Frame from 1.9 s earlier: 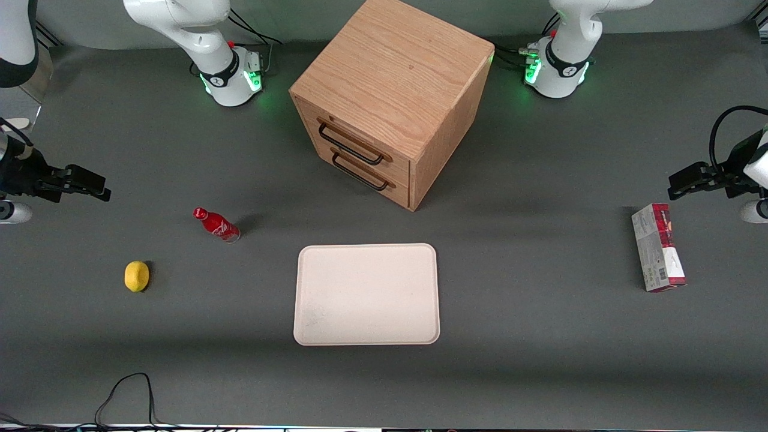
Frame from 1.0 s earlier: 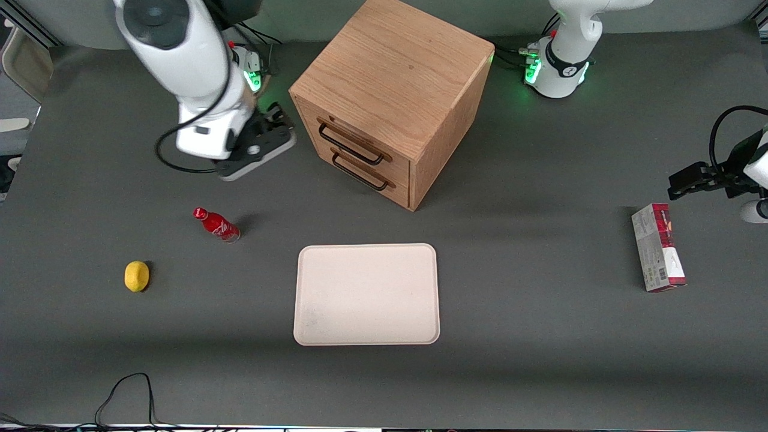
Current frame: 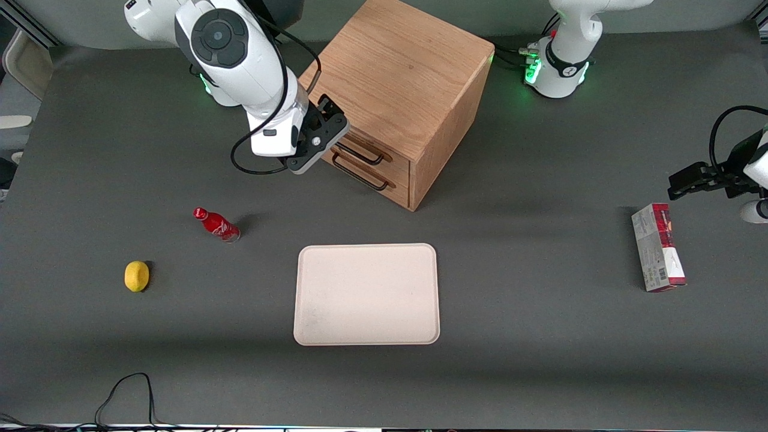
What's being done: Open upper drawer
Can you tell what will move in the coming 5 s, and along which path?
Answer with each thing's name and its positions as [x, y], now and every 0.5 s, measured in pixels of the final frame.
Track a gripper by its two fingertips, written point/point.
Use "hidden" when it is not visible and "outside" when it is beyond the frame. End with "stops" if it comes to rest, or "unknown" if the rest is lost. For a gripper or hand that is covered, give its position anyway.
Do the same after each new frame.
upper wooden drawer with black handle: [377, 100] [377, 100] [377, 100] [377, 100] [377, 100] [373, 105] [368, 113] [360, 126] [352, 138] [345, 150] [338, 160]
gripper: [305, 159]/[336, 130] [317, 162]/[344, 132] [321, 166]/[348, 137] [321, 171]/[347, 144] [320, 174]/[346, 147] [323, 179]/[348, 153] [312, 193]/[338, 167] [302, 208]/[329, 182] [293, 221]/[320, 194] [282, 233]/[309, 205] [273, 243]/[301, 216]

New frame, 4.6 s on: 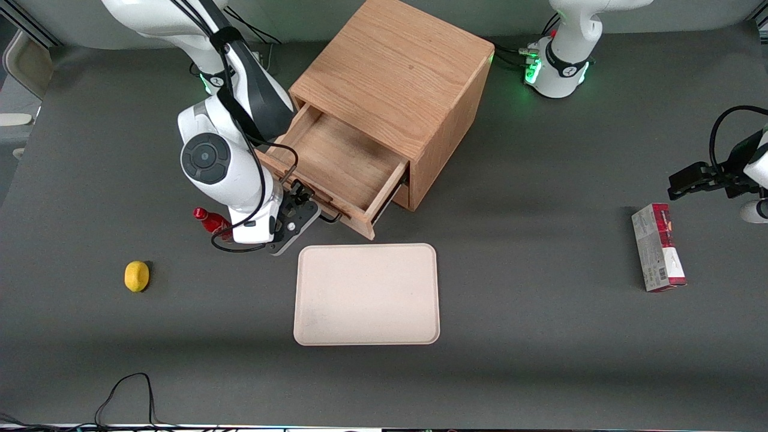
upper wooden drawer with black handle: [343, 152] [336, 163] [329, 173] [325, 179] stops
gripper: [280, 235]/[308, 207] [271, 245]/[300, 218] [262, 257]/[291, 230] [253, 266]/[283, 239] [250, 267]/[280, 240] [239, 260]/[272, 231] [188, 244]/[231, 223] [96, 227]/[145, 217] [50, 203]/[96, 198] [45, 190]/[92, 187] [53, 199]/[100, 196]

